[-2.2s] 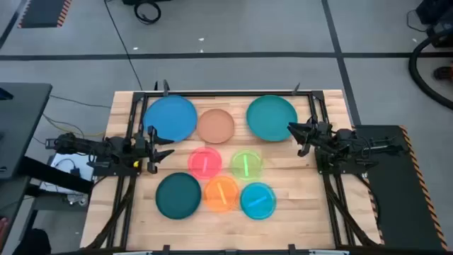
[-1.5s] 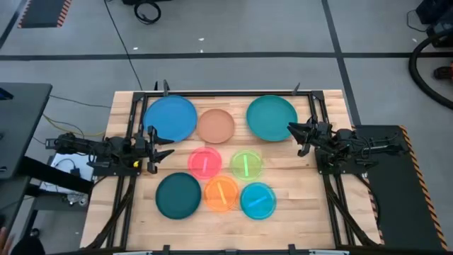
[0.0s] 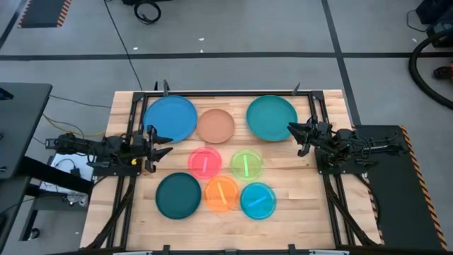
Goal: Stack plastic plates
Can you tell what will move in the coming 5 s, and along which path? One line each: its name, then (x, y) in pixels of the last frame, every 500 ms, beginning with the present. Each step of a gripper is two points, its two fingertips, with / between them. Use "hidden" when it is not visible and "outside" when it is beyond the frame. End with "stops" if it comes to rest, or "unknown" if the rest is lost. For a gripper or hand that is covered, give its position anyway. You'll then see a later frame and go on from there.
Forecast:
robot's left gripper: (173, 140)/(173, 148) (175, 140)/(175, 147) (181, 135)/(184, 142) (183, 137)/(186, 143) (179, 138)/(183, 144) (176, 139)/(179, 145) stops
robot's right gripper: (288, 126)/(289, 123) (295, 116)/(296, 113) (282, 122)/(284, 118) (270, 124)/(272, 121) (250, 124)/(252, 121) (246, 128)/(248, 124) (246, 129)/(247, 125) (245, 133)/(246, 129) (245, 134)/(246, 129) (247, 136)/(248, 132) (253, 135)/(254, 131)

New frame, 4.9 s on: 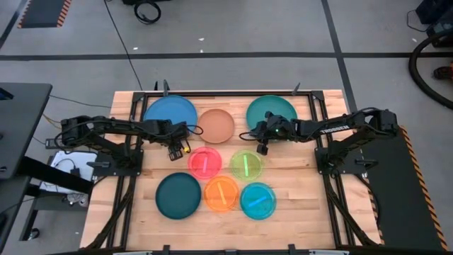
large teal plate: (272, 118) (272, 118) (272, 118) (272, 118) (272, 118) (272, 118) (272, 118) (272, 118) (266, 115) (250, 111) (220, 109)
robot's left gripper: (176, 139)/(178, 146) (187, 136)/(189, 143) (211, 127)/(212, 135) (221, 133)/(221, 142) (236, 136)/(234, 144) (248, 134)/(244, 140) (256, 130)/(253, 136) (254, 128)/(251, 134) (250, 133)/(250, 133) (244, 128)/(244, 128) (215, 131)/(215, 132)
robot's right gripper: (251, 135)/(252, 131) (263, 141)/(264, 136) (256, 134)/(259, 126) (266, 136)/(271, 129) (272, 141)/(276, 134) (277, 143)/(283, 136) (277, 145)/(283, 138) (277, 145)/(282, 139) (275, 146)/(280, 139) (276, 143)/(281, 136) (267, 142)/(272, 135)

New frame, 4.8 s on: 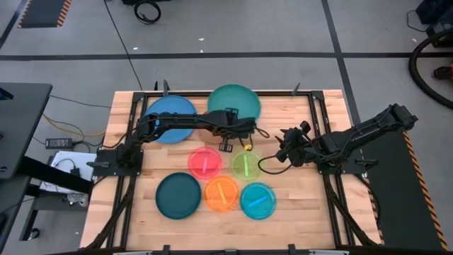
large teal plate: (234, 107) (200, 111) (190, 114) (180, 116) (171, 118) stops
robot's left gripper: (230, 130)/(230, 130) (203, 132)/(203, 133) (186, 135)/(186, 135) (179, 136)/(179, 137) (178, 137)/(179, 140) (184, 136)/(185, 143) (196, 150)/(196, 158) (187, 187)/(188, 194) (186, 207)/(187, 213) (187, 213)/(191, 218) (186, 218)/(189, 224)
robot's right gripper: (275, 137)/(280, 130) (260, 142)/(264, 135) (251, 144)/(253, 137) (248, 143)/(250, 136) (247, 144)/(249, 137) (247, 141)/(249, 134) (245, 140)/(247, 132) (245, 129)/(247, 122) (242, 128)/(244, 121) (243, 133)/(245, 126) (243, 144)/(244, 137)

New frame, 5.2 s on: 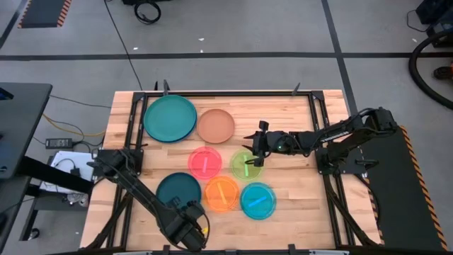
dark teal plate: (178, 196) (177, 194) (175, 192) (173, 191) (180, 161) (178, 138) (173, 126) (171, 121) stops
robot's left gripper: (187, 217)/(190, 222) (185, 215)/(188, 220) (183, 217)/(184, 219) (181, 211)/(181, 212) (188, 186)/(188, 186) (180, 155)/(180, 156) (173, 140)/(173, 141) (173, 133)/(174, 133) (173, 133)/(174, 137) (187, 130)/(186, 135) (201, 126)/(201, 131)
robot's right gripper: (243, 145)/(244, 138) (243, 146)/(244, 139) (243, 147)/(244, 140) (243, 148)/(244, 141) (244, 148)/(245, 141) (245, 148)/(246, 141) (245, 141)/(246, 134) (244, 137)/(246, 131) (244, 135)/(246, 128) (245, 135)/(247, 129) (248, 133)/(250, 127)

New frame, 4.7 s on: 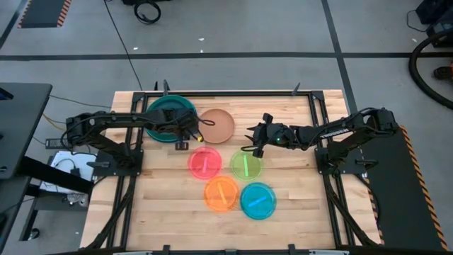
salmon-colored plate: (216, 125) (216, 125) (216, 125) (216, 125) (216, 125) (219, 125) (215, 115) (199, 114) (184, 113) (168, 111) (168, 114)
robot's left gripper: (190, 128)/(190, 133) (211, 122)/(211, 128) (217, 136)/(216, 142) (223, 139)/(222, 145) (219, 142)/(219, 147) (218, 144)/(218, 144) (214, 135)/(214, 135) (198, 128)/(198, 129) (180, 127)/(181, 128) (177, 124)/(177, 124) (180, 124)/(182, 128)
robot's right gripper: (245, 136)/(247, 129) (251, 132)/(254, 126) (257, 133)/(259, 127) (256, 134)/(259, 128) (256, 136)/(258, 131) (255, 137)/(257, 131) (255, 137)/(257, 131) (253, 137)/(256, 131) stops

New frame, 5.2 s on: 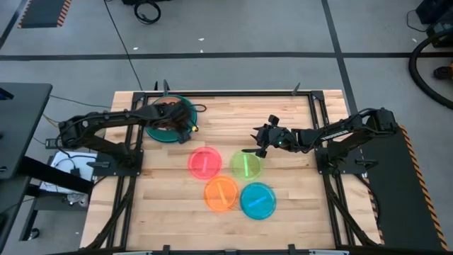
translucent pink plate: (205, 163) (205, 163) (205, 163) (205, 163) (205, 163) (205, 162) (206, 161) (202, 141) (188, 121) (171, 113) (170, 112)
robot's left gripper: (185, 122)/(187, 127) (198, 146)/(197, 152) (198, 163)/(196, 170) (194, 170)/(190, 180) (198, 169)/(194, 177) (196, 171)/(195, 174) (197, 174)/(197, 174) (197, 157)/(197, 157) (185, 131)/(185, 131) (175, 123)/(175, 123) (170, 122)/(171, 123)
robot's right gripper: (251, 135)/(254, 129) (251, 136)/(253, 130) (250, 136)/(252, 130) (249, 136)/(252, 130) (249, 137)/(251, 131) (249, 137)/(251, 131) (249, 137)/(251, 131) (249, 137)/(251, 131) (249, 138)/(251, 132) (248, 142)/(249, 135) (247, 144)/(249, 137)

